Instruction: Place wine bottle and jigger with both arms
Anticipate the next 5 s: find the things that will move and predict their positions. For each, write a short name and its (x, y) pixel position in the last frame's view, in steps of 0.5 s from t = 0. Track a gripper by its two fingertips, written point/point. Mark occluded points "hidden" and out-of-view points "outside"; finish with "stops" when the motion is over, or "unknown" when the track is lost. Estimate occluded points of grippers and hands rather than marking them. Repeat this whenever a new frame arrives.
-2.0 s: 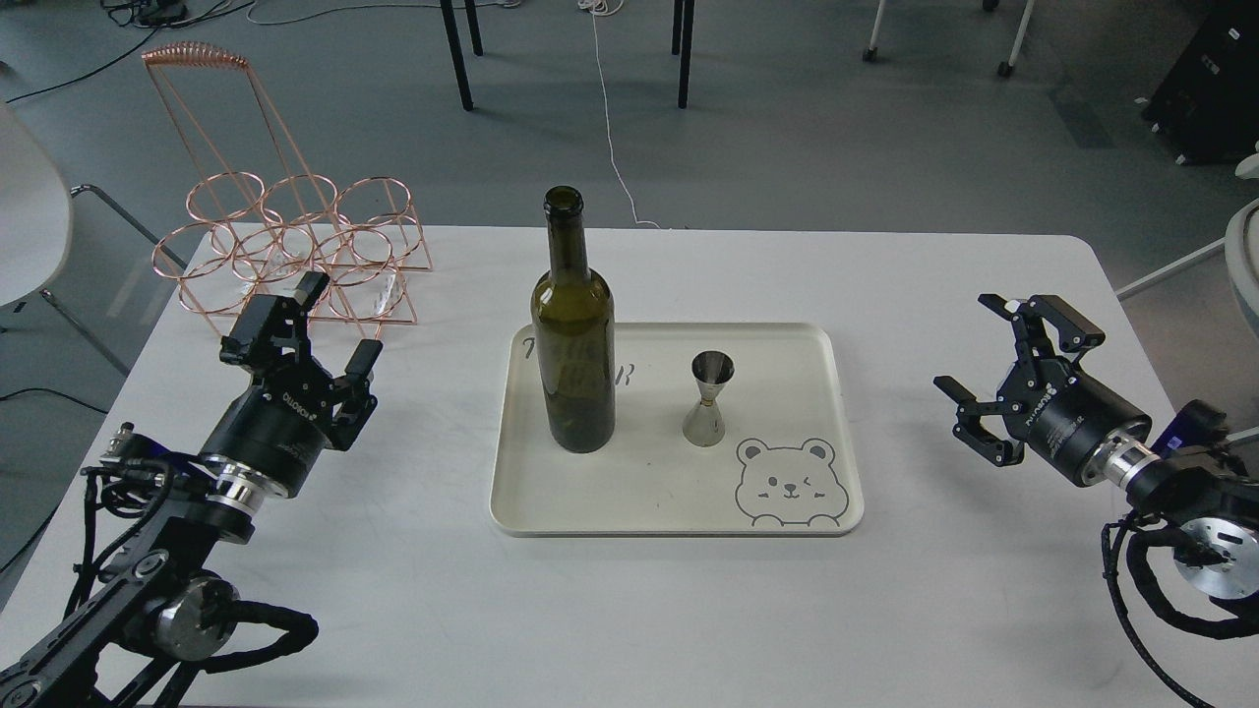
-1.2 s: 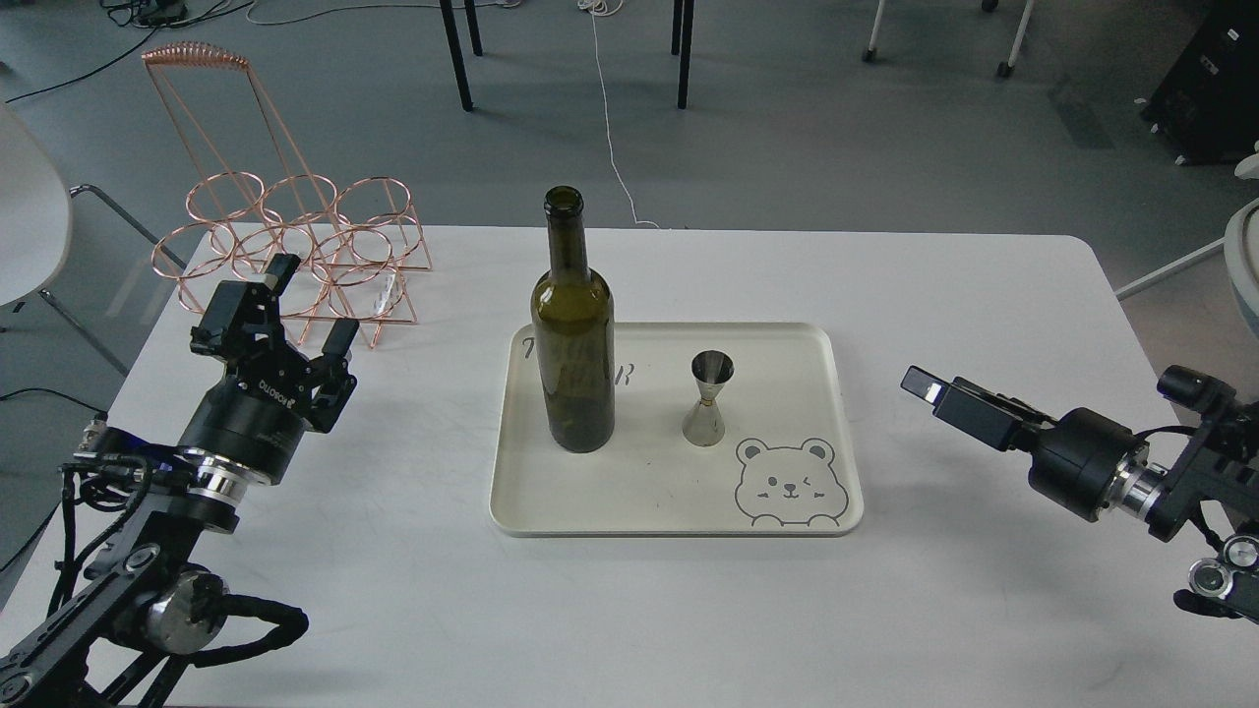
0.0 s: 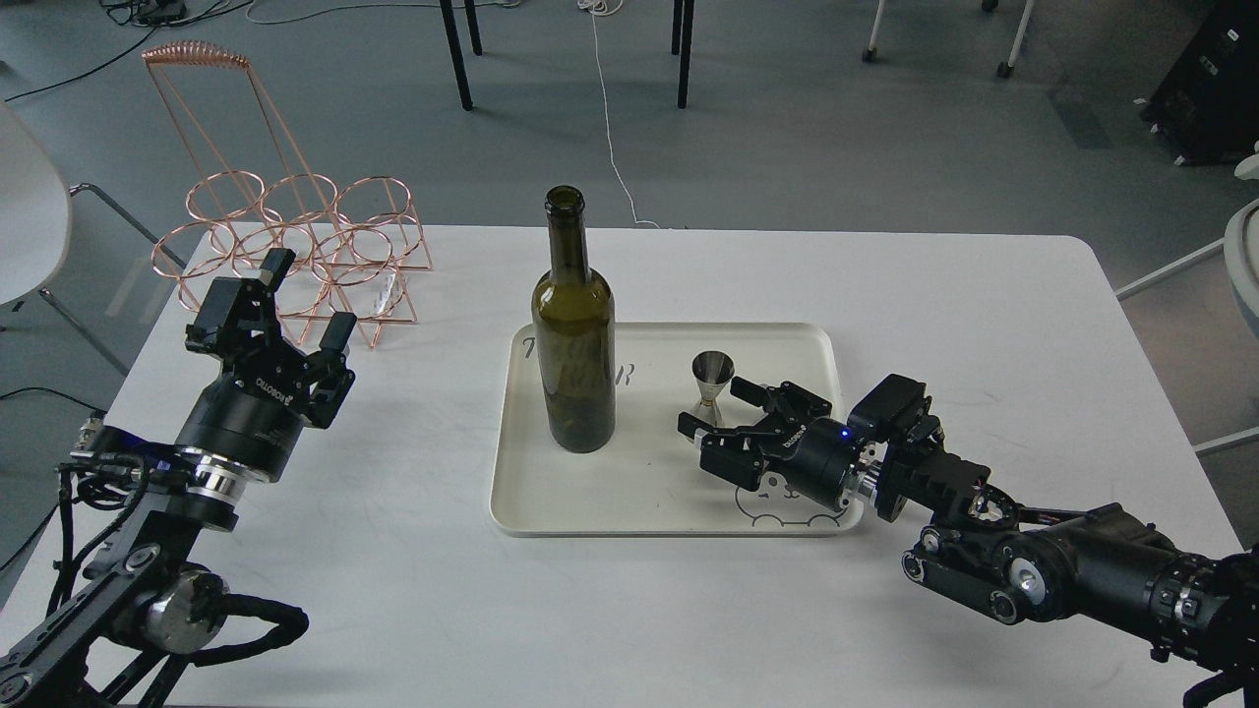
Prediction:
steel jigger: (708, 397) (708, 397) (761, 325) (933, 311) (1010, 348) (1017, 373) stops
robot's left gripper: (293, 256)/(358, 314) (293, 255)/(358, 314) (294, 254)/(359, 313) (296, 254)/(361, 313) (297, 256)/(362, 314) (298, 258)/(363, 316) (298, 258)/(363, 316) (298, 257)/(363, 316) (260, 208)/(324, 270) (447, 280)/(428, 288) (564, 381)/(521, 313)
robot's right gripper: (678, 421)/(724, 389) (669, 391)/(682, 381) (742, 307)/(755, 301) (916, 294)/(931, 293) (986, 330)/(1003, 330) (1003, 352)/(1025, 352) (989, 364)/(1045, 364) (1040, 417)/(1100, 414) (995, 283)/(1010, 326) (986, 239)/(950, 317) (998, 242)/(950, 322)

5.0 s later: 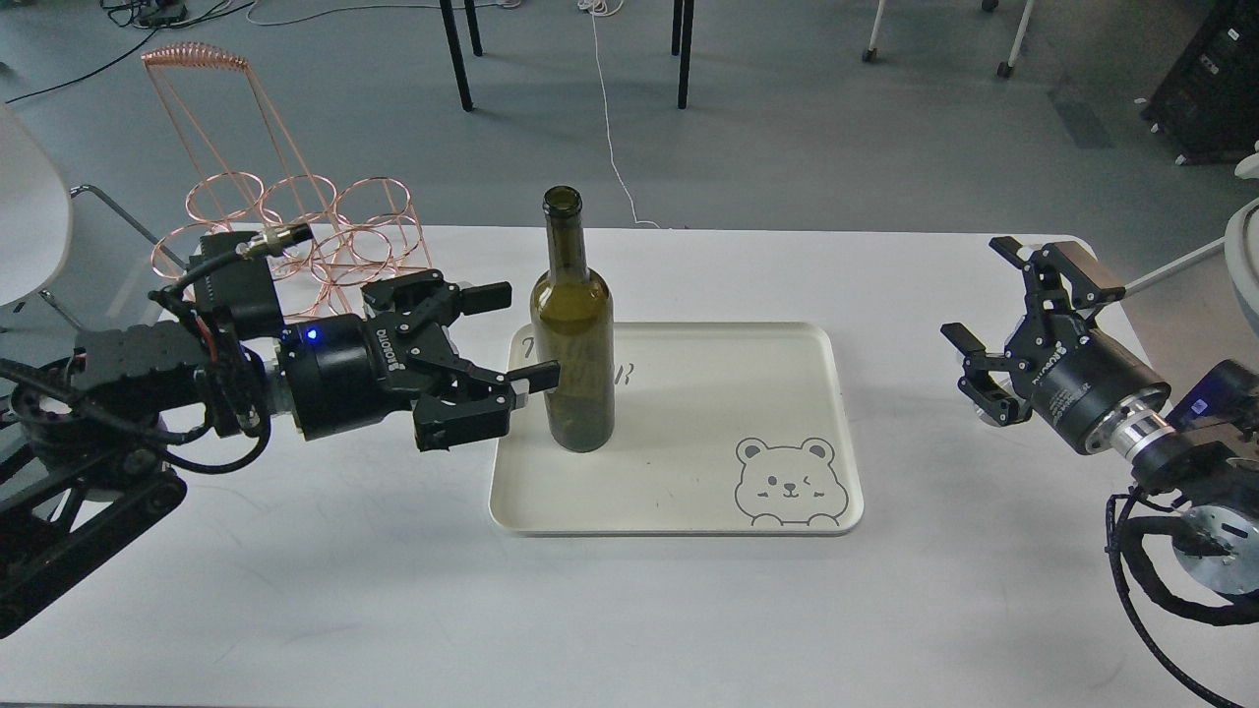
dark green wine bottle: (574, 334) (574, 334) (574, 334) (578, 334) (535, 256) (440, 110) (318, 80) (329, 115) (322, 128) (321, 151) (327, 181)
robot's left gripper: (563, 381)/(519, 314) (570, 328)/(523, 266) (626, 264)/(577, 206) (647, 239)/(642, 232) (645, 154)/(641, 150) outside outside outside outside outside (329, 32)/(324, 30)

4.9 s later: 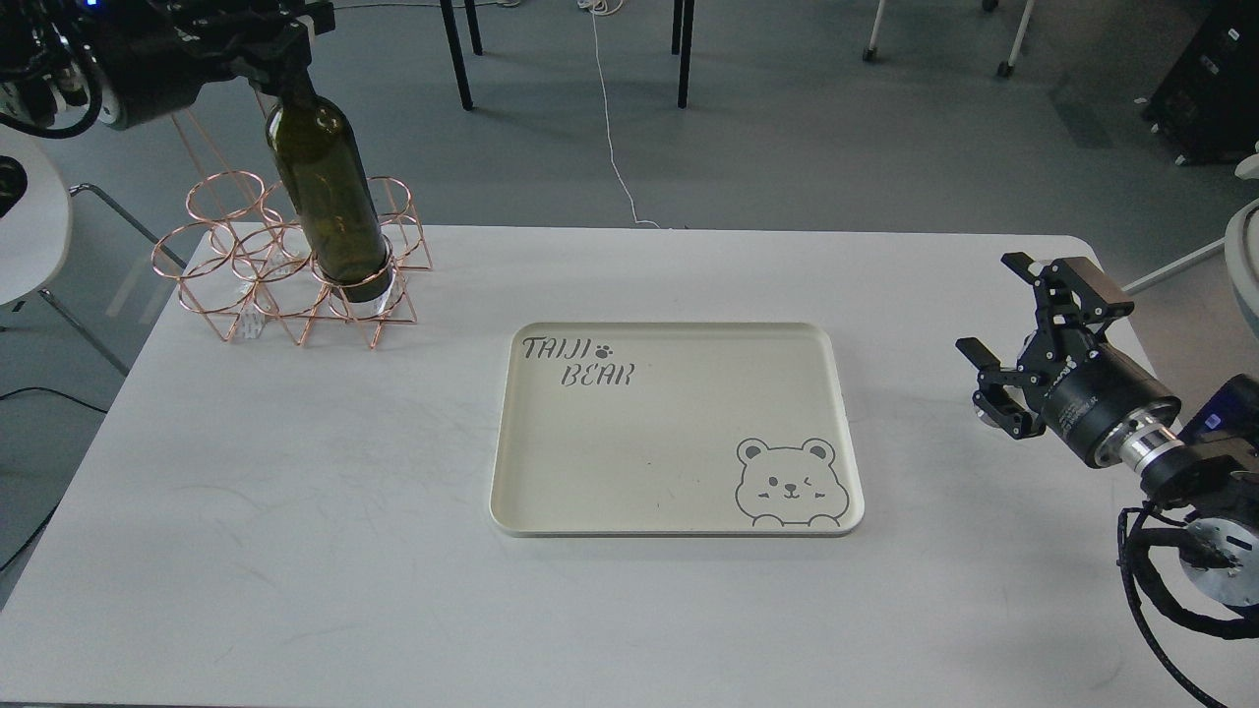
dark green wine bottle: (327, 179) (332, 200) (338, 221) (338, 219) (337, 220) (338, 219) (337, 220) (336, 224) stops
robot's left gripper: (327, 25)/(322, 23) (334, 93)/(325, 89) (358, 113)/(303, 89) (357, 104)/(290, 80) (336, 89)/(334, 89) (362, 110)/(294, 80) (334, 86)/(333, 86) (356, 95)/(285, 62) (346, 99)/(275, 69) outside/(317, 52) (417, 110)/(451, 181)

